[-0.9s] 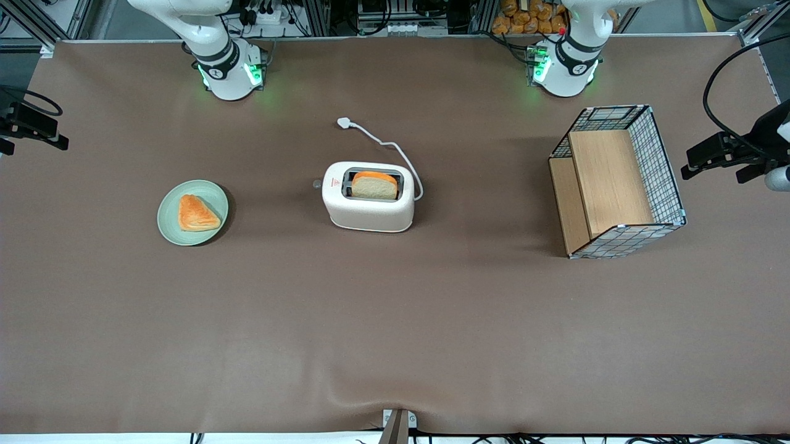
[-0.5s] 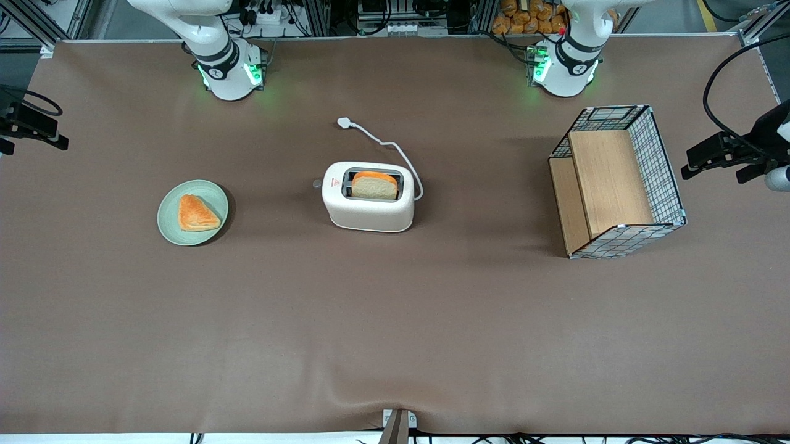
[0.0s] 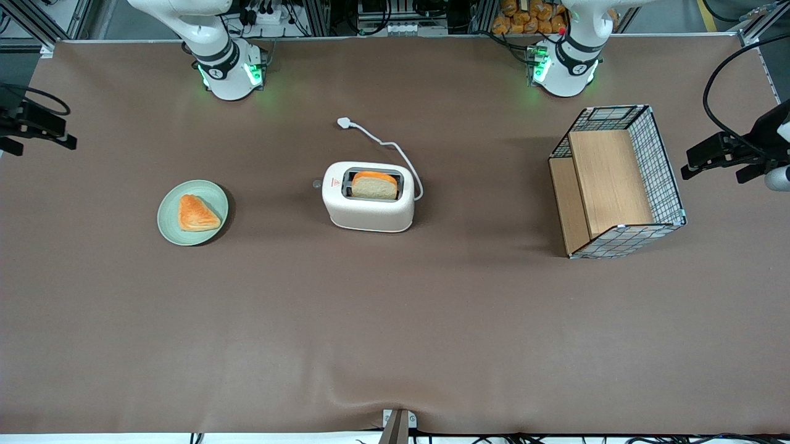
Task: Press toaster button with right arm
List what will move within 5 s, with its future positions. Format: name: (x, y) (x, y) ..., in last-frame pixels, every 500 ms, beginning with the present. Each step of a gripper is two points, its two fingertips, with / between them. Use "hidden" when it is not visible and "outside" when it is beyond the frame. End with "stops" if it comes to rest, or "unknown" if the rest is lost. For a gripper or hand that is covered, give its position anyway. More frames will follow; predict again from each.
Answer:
gripper: (27, 151)/(77, 145) (104, 148)/(150, 139) (168, 153)/(208, 144) (232, 165)/(253, 160) (272, 175)/(272, 175) (296, 184)/(296, 184) (312, 189)/(312, 189) (317, 186)/(317, 186) stops

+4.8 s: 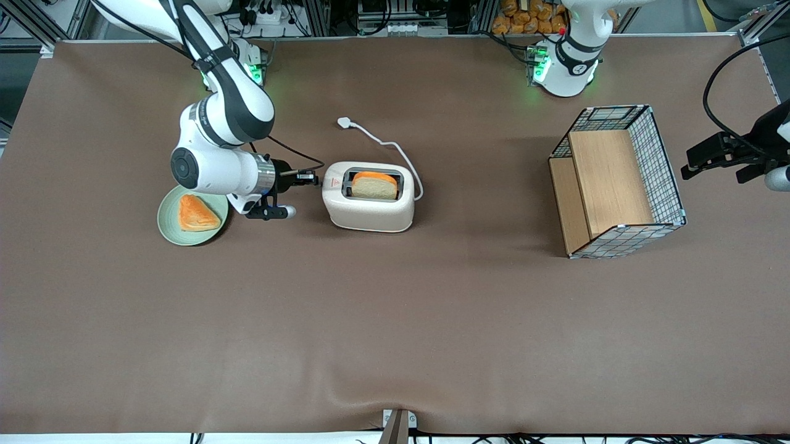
gripper: (317, 180)/(317, 180) (317, 183)/(317, 183) (318, 186)/(318, 186) (319, 191)/(319, 191) (319, 193)/(319, 193) (318, 194)/(318, 194) (316, 189)/(316, 189) (277, 200)/(295, 198) (205, 220)/(237, 217) (130, 221)/(169, 218) (57, 191)/(103, 188)

